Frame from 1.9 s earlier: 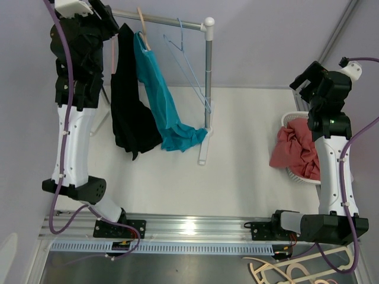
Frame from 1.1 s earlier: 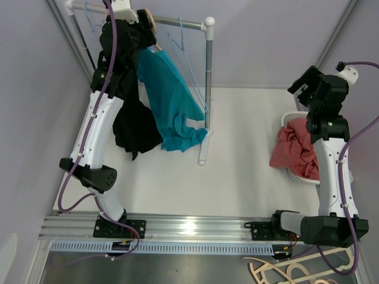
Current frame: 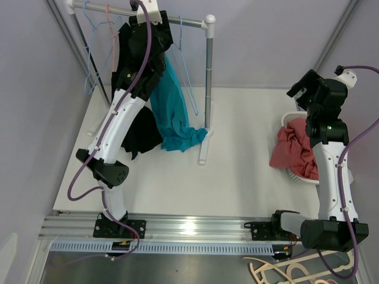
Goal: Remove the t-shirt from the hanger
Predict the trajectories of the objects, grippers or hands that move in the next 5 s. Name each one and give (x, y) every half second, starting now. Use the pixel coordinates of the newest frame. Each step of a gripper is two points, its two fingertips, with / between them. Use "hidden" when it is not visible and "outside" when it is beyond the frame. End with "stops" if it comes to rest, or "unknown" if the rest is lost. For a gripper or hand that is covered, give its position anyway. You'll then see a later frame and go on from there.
teal t-shirt: (170, 108) (170, 109) (169, 110) (167, 110) (162, 109) (165, 121) (166, 116) (163, 107) (162, 104) (164, 104) (166, 106)
beige hanger: (161, 65) (158, 65) (154, 66) (150, 66) (143, 71) (146, 93) (151, 90) (152, 83) (153, 80) (153, 75) (148, 65)
robot's left gripper: (147, 27)/(162, 24) (142, 29)/(156, 26) (151, 35)/(152, 34) (146, 27)/(146, 27) (133, 27)/(133, 27) (141, 58)/(141, 58) (145, 54)/(145, 54) (145, 47)/(145, 47) (145, 50)/(145, 50) (141, 41)/(141, 41) (136, 37)/(136, 37)
robot's right gripper: (295, 86)/(315, 99) (294, 87)/(314, 100) (294, 86)/(314, 100) (293, 87)/(313, 100) (285, 87)/(306, 99) (250, 104)/(271, 104) (202, 144)/(216, 127) (179, 142)/(193, 125) (176, 132)/(178, 130) (186, 132)/(186, 132) (196, 146)/(196, 146)

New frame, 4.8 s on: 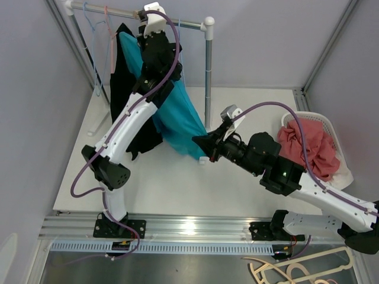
teal t-shirt: (167, 105) (165, 108) (163, 112) (163, 119) (163, 126) (166, 139) (174, 150) (172, 151) (173, 152) (176, 159) (183, 170)
beige hanger: (152, 68) (145, 62) (146, 67) (142, 84) (137, 101) (132, 129) (102, 161) (99, 170) (89, 174) (87, 171) (95, 160)
robot's left gripper: (139, 37)/(139, 37) (131, 30)/(131, 30) (140, 38)/(140, 38) (143, 38)/(143, 38) (141, 48)/(141, 48) (140, 91)/(140, 91) (111, 125)/(111, 125) (108, 135)/(108, 135) (94, 136)/(94, 136) (83, 138)/(83, 138) (93, 125)/(93, 125)
robot's right gripper: (193, 137)/(193, 137) (194, 159)/(194, 159) (173, 160)/(173, 160) (173, 181)/(173, 181) (184, 154)/(184, 154) (172, 130)/(172, 130) (189, 141)/(189, 141) (174, 159)/(174, 159) (155, 152)/(171, 144) (160, 163)/(176, 154) (178, 166)/(178, 165)

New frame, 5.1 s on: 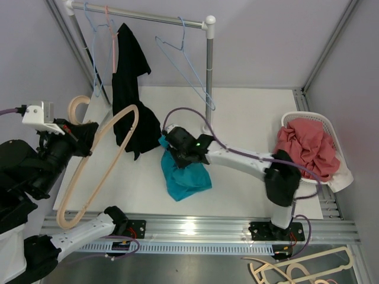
teal t-shirt: (184, 172) (229, 111) (307, 74) (320, 82) (317, 82) (308, 121) (306, 138) (307, 139) stops
beige hanger: (97, 159) (130, 119) (149, 80) (152, 63) (149, 60) (153, 59) (156, 60) (157, 60) (156, 58) (150, 59) (148, 58)
robot's left gripper: (97, 122)/(97, 122) (137, 84)/(137, 84) (148, 45)/(148, 45) (150, 31)/(150, 31) (147, 30)/(147, 30) (150, 30)/(150, 30) (153, 34)/(153, 34) (149, 34)/(157, 33) (127, 37)/(148, 33) (103, 49)/(124, 45) (98, 50)/(115, 45)
robot's right gripper: (179, 163)/(179, 163) (251, 82)/(251, 82) (330, 54)/(330, 54) (344, 43)/(345, 43) (350, 61)/(350, 61) (326, 107)/(326, 107) (314, 146)/(314, 146) (325, 128)/(330, 134) (336, 93)/(351, 110) (310, 85)/(327, 100) (307, 84)/(326, 99)

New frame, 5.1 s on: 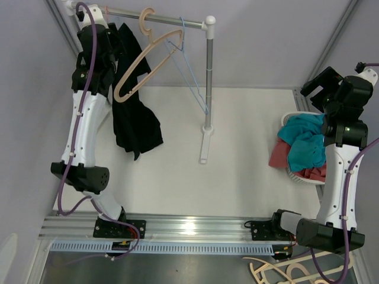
beige hanger: (148, 58) (150, 57) (152, 59) (157, 57) (154, 58) (153, 57) (152, 57) (151, 56) (152, 54) (152, 54) (152, 59)
black t-shirt: (133, 102) (133, 102) (132, 103) (134, 111) (142, 144) (144, 148) (149, 153) (153, 155) (157, 160) (156, 158) (154, 149)
pink wire hanger: (114, 52) hidden (112, 53) (109, 64) (129, 113) (129, 124) (136, 120) (137, 118) (136, 114) (122, 127) (104, 154)
robot's left gripper: (100, 48)/(117, 44) (115, 45)/(116, 45) (114, 41)/(114, 41) (103, 39)/(103, 39) (127, 106)/(127, 106) (127, 116)/(127, 116) (127, 103)/(127, 103) (129, 102)/(129, 102) (125, 96)/(125, 96) (129, 101)/(129, 101) (104, 138)/(104, 138)
robot's right gripper: (307, 84)/(326, 99) (306, 83)/(325, 97) (303, 82)/(322, 96) (284, 85)/(304, 95) (230, 120)/(251, 115) (181, 169)/(197, 154) (167, 174)/(179, 157) (161, 169)/(161, 169) (173, 182)/(173, 182) (168, 170)/(168, 170) (168, 152)/(168, 152)

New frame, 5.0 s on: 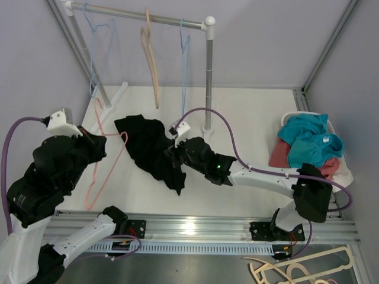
beige hanger: (151, 59) (158, 56) (155, 58) (156, 58) (154, 58) (156, 56) (154, 59) (158, 57) (156, 59) (159, 57) (154, 59)
black t-shirt: (152, 150) (206, 134) (289, 120) (317, 117) (318, 128) (303, 140) stops
pink wire hanger: (104, 155) (110, 134) (121, 90) (125, 64) (130, 55) (138, 50) (139, 54) (138, 58) (134, 58) (136, 56) (132, 57)
robot's left gripper: (105, 136)/(105, 136) (116, 121)/(116, 121) (118, 71)/(118, 71) (124, 50)/(124, 50) (128, 30)/(128, 30) (137, 37)/(137, 37) (137, 46)/(138, 45) (117, 46)/(138, 38) (115, 56)/(138, 46) (109, 118)/(131, 113) (125, 155)/(144, 153)
robot's right gripper: (165, 151)/(165, 151) (245, 89)/(245, 89) (336, 6)/(336, 6) outside outside (341, 138)/(341, 138) (322, 159)/(322, 159) (344, 123)/(349, 132) (325, 103)/(341, 122) (289, 103)/(310, 115) (262, 144)/(283, 148)

